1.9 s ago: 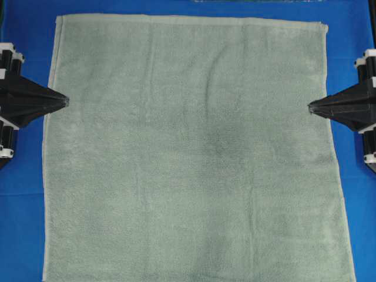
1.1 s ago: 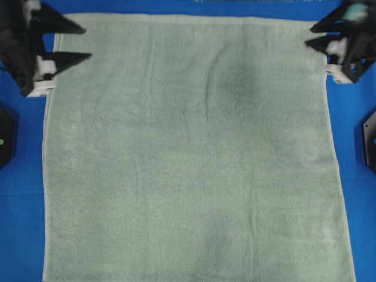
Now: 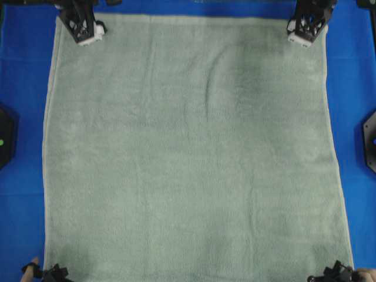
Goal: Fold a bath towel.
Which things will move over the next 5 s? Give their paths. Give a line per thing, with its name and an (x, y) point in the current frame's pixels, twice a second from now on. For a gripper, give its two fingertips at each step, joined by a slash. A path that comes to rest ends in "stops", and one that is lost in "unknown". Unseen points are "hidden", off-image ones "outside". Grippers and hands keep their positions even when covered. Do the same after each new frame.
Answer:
pale green bath towel: (193, 153) (193, 153) (193, 151) (193, 152) (193, 179) (193, 200) (192, 210) stops
robot's left gripper: (98, 0)/(107, 33) (103, 19)/(106, 31) (95, 20)/(96, 25) (88, 21)/(89, 26) (91, 113)/(93, 118) (83, 224)/(83, 230) (81, 269)/(80, 275) (79, 255)/(77, 276) (73, 212)/(70, 252) (63, 121)/(69, 158) (67, 118)/(72, 153)
robot's right gripper: (288, 33)/(298, 5) (290, 28)/(294, 18) (291, 29)/(296, 18) (297, 30)/(302, 19) (303, 124)/(307, 112) (323, 229)/(325, 215) outside/(322, 280) outside/(320, 279) (317, 269)/(325, 230) (316, 169)/(332, 137) (313, 162)/(327, 132)

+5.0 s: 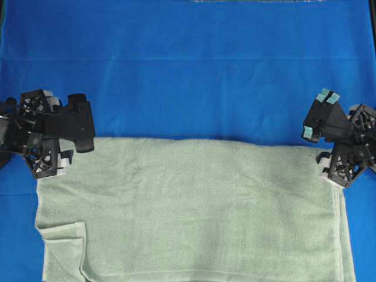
pale green bath towel: (192, 212) (192, 212) (192, 209) (198, 181) (207, 136) (197, 127) (246, 114) (270, 160) (220, 152) (201, 142) (199, 141)
robot's left gripper: (67, 118)/(73, 153) (73, 123)/(79, 154) (70, 135)/(71, 141) (65, 120)/(67, 128) (53, 141)/(55, 150) (95, 228)/(96, 239) (139, 260)/(139, 273) (150, 268)/(150, 280) (74, 194)/(77, 202) (56, 165)/(59, 171) (49, 149)/(64, 183)
robot's right gripper: (313, 162)/(327, 132) (310, 163)/(320, 140) (310, 157)/(315, 145) (327, 129)/(334, 114) (332, 67)/(343, 50) outside outside (362, 16)/outside (277, 7)/outside (248, 0)/outside (254, 15)/outside

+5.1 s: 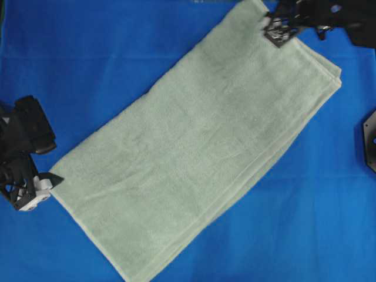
pale green bath towel: (199, 141) (199, 141) (199, 141) (199, 141) (199, 141) (197, 143) (169, 162) (162, 168) stops
robot's left gripper: (48, 148)/(63, 182) (52, 139)/(66, 175) (53, 139)/(67, 175) (53, 140)/(68, 175) (54, 140)/(68, 176) (56, 142)/(70, 177) (58, 142)/(71, 178) (58, 143)/(71, 178) (64, 146)/(73, 183) (84, 163)/(73, 206) (98, 205)/(73, 240)
robot's right gripper: (266, 21)/outside (302, 55)/(325, 27) (287, 67)/(307, 41) (290, 68)/(306, 50) (292, 64)/(301, 54) (277, 71)/(286, 60) (204, 140)/(211, 126) (184, 165)/(189, 151) (178, 179)/(190, 145) (187, 179)/(198, 140) (197, 155)/(210, 119)

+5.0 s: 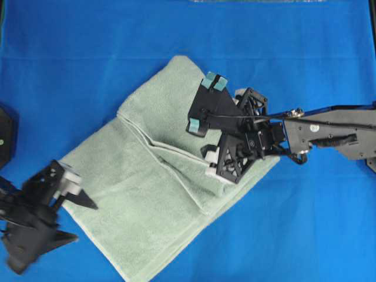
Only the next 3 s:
pale green bath towel: (162, 168) (161, 168) (160, 168) (183, 148) (197, 136) stops
robot's left gripper: (97, 204)/(72, 240) (120, 220)/(97, 249) (110, 224)/(105, 230) (149, 160)/(142, 165) (222, 120)/(215, 124) (240, 105)/(215, 132) (224, 81)/(216, 121)
robot's right gripper: (196, 155)/(210, 119) (216, 146)/(230, 111) (230, 140)/(244, 105) (254, 137)/(268, 103) (271, 135)/(285, 101) (271, 133)/(284, 98) (272, 130)/(285, 94)

